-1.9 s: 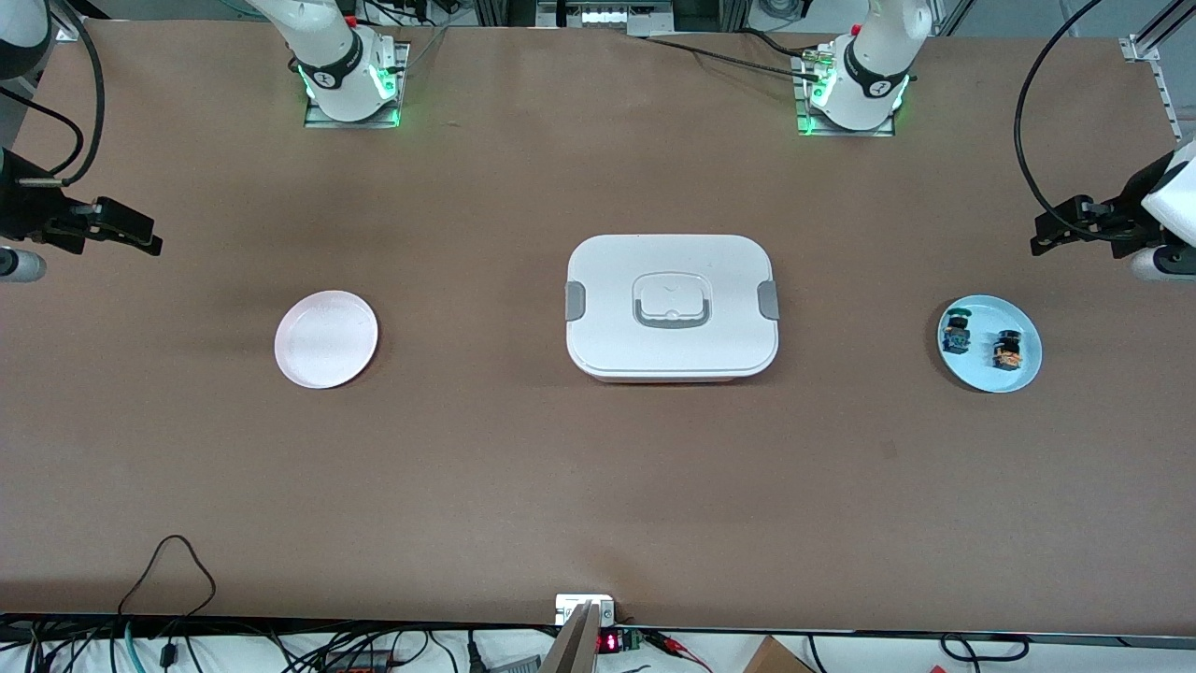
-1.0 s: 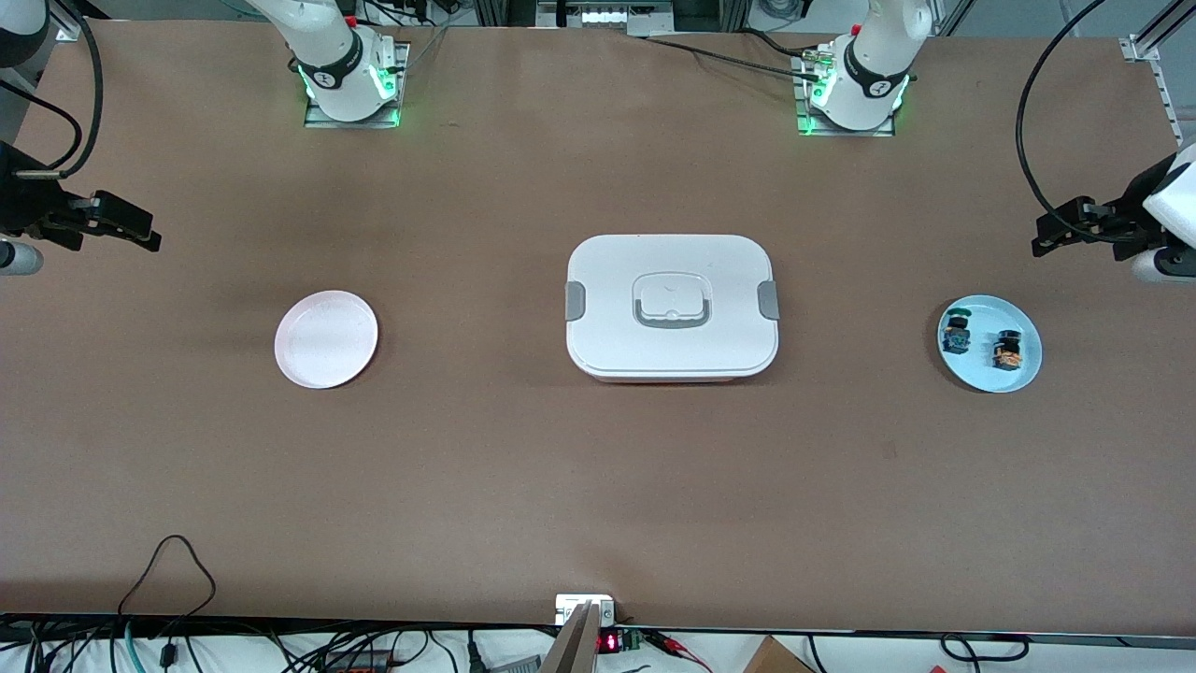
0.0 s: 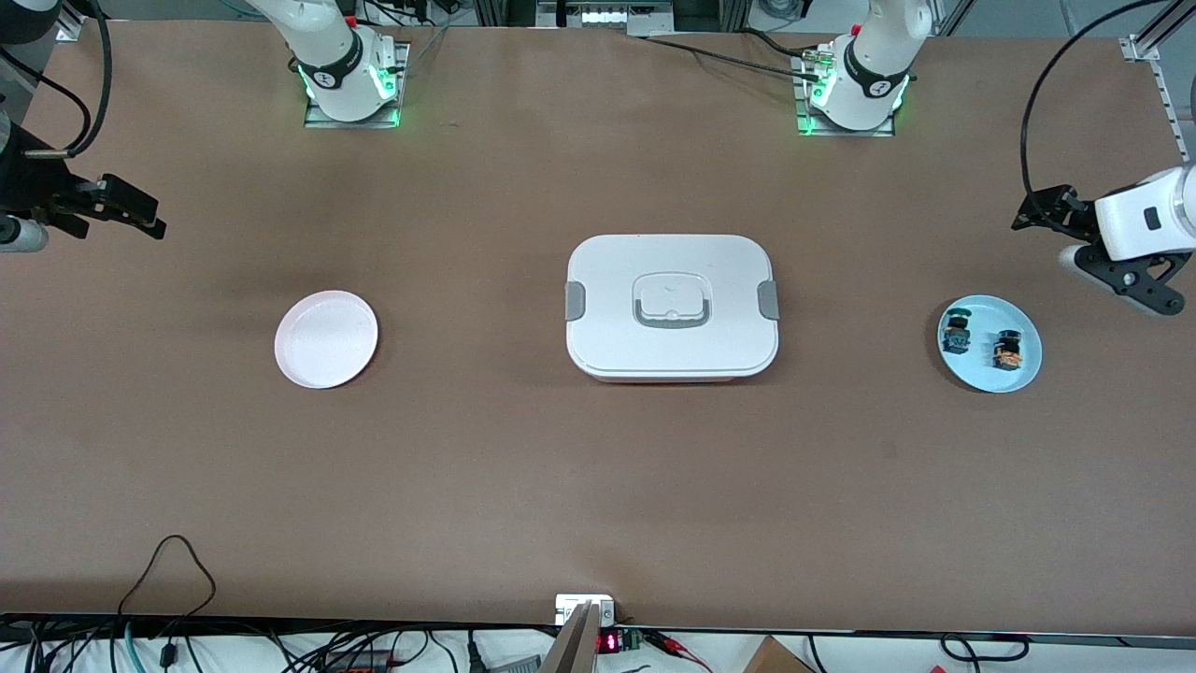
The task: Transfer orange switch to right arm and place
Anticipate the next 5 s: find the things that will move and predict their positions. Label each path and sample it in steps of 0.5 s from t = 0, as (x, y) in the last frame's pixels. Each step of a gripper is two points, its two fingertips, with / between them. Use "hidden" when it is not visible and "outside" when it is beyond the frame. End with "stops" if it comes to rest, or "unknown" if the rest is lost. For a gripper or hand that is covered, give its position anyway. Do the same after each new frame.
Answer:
orange and black switch: (1007, 350) (1007, 350) (1007, 350) (1007, 350) (1007, 350) (1007, 350) (1007, 350) (1007, 350) (1010, 350) (1021, 352) (980, 338)
robot's left gripper: (1019, 224)/(1074, 257) (1033, 245)/(1055, 300) (1042, 254)/(1047, 305) (1034, 275)/(1028, 320) (1017, 296)/(1010, 340) (1018, 316)/(1012, 360) (1019, 328)/(1013, 371) (1013, 329)/(1007, 372) (1009, 337)/(1004, 370) (1017, 345)/(1009, 379) (987, 321)/(976, 361)
robot's right gripper: (88, 232)/(159, 233) (86, 227)/(158, 228) (84, 226)/(155, 227) (72, 219)/(145, 220) (70, 215)/(143, 216) (72, 212)/(145, 214) stops

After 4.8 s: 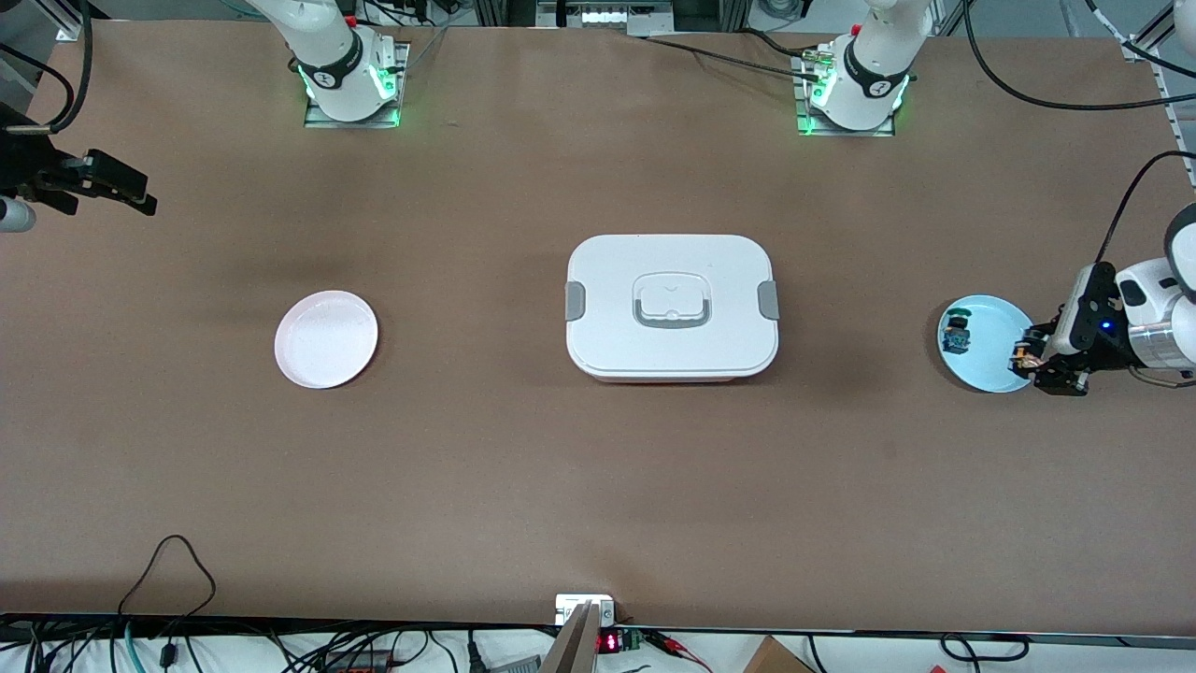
orange and black switch: (1028, 353) (894, 311) (760, 269) (649, 229) stops
robot's left gripper: (1031, 334)/(1018, 372) (899, 292)/(888, 334) (764, 239)/(751, 287) (639, 195)/(633, 249) stops
robot's right gripper: (78, 208)/(151, 209) (78, 208)/(151, 209) (83, 209)/(155, 210) (153, 214)/(212, 207) (282, 225)/(308, 206) (413, 226)/(417, 205) (526, 222)/(530, 205) (588, 236)/(589, 222) (625, 235)/(628, 224) (638, 231)/(645, 218) (636, 238)/(643, 224)

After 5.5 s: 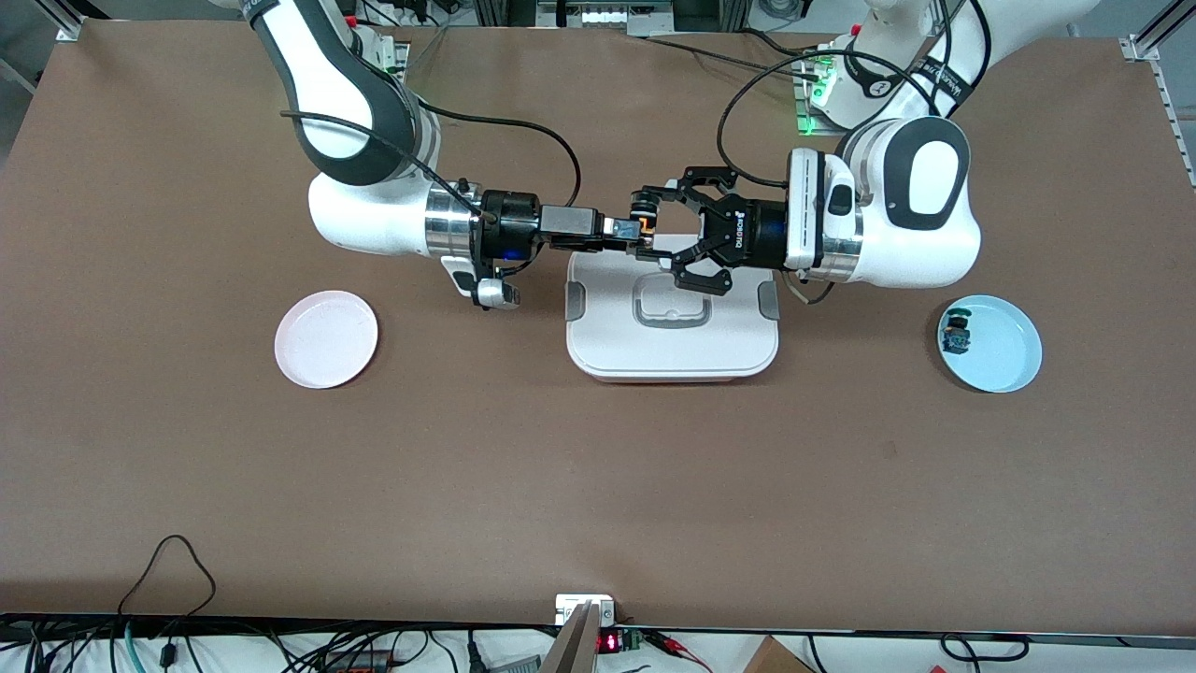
orange and black switch: (643, 226) (643, 226) (642, 226) (642, 226) (639, 228) (625, 236) (538, 271) (450, 268) (372, 268) (319, 279) (281, 286)
robot's left gripper: (640, 196)/(636, 251) (640, 196)/(636, 251) (641, 197)/(637, 252) (641, 197)/(637, 252) (740, 210)/(740, 288) (971, 217)/(977, 286) (1185, 226)/outside outside outside (1093, 162)/(1162, 224) (1027, 221)/(1091, 264)
robot's right gripper: (637, 242)/(642, 231) (643, 237)/(649, 223) (653, 236)/(657, 226) (654, 236)/(657, 226) (654, 238)/(657, 229) (638, 250)/(640, 241) (551, 284)/(548, 276) (442, 281)/(439, 272) (383, 275)/(390, 266) (320, 288)/(336, 280) (267, 295)/(289, 289)

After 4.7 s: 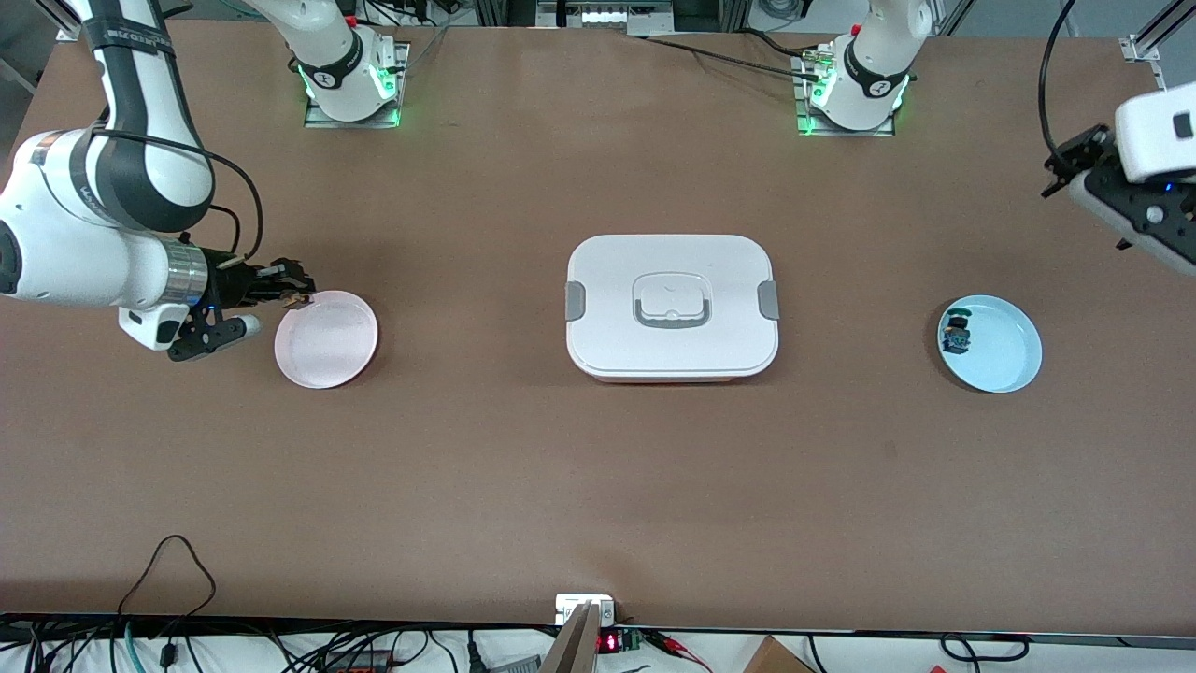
orange and black switch: (293, 284) (268, 288) (269, 288) (272, 288) (280, 292) (282, 293) (290, 298) (301, 304) (312, 310) (325, 323) (327, 327)
robot's left gripper: (1051, 191)/(1120, 239) (1007, 242)/(1067, 284) (1031, 273)/(1101, 312) (1035, 243)/(1114, 243) (1064, 231)/(1143, 224) (1074, 233)/(1154, 225) (1048, 220)/(1127, 214) (1023, 203)/(1105, 202) (1030, 206)/(1113, 205) stops
robot's right gripper: (292, 294)/(311, 286) (257, 297)/(280, 292) (255, 302)/(277, 294) (259, 300)/(281, 294) (269, 299)/(291, 295) (273, 312)/(293, 300) (280, 332)/(293, 312) (301, 348)/(307, 326) (316, 349)/(318, 328) (326, 342)/(328, 322) (328, 342)/(330, 320)

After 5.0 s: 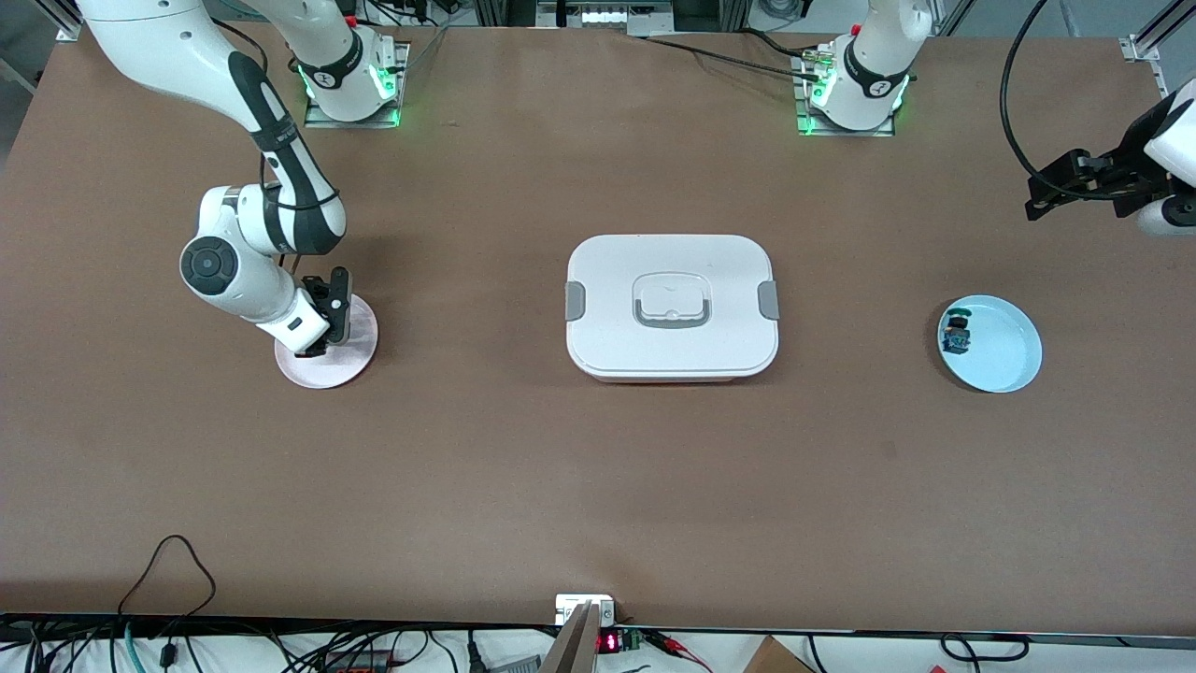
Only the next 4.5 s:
robot's right gripper: (328, 343)/(330, 318) (317, 355)/(323, 308) (285, 348)/(304, 298) (245, 329)/(292, 292) (228, 281)/(286, 267) (175, 267)/(242, 263) (86, 258)/(159, 264) (84, 268)/(156, 274) (90, 256)/(161, 261) (77, 246)/(151, 251)

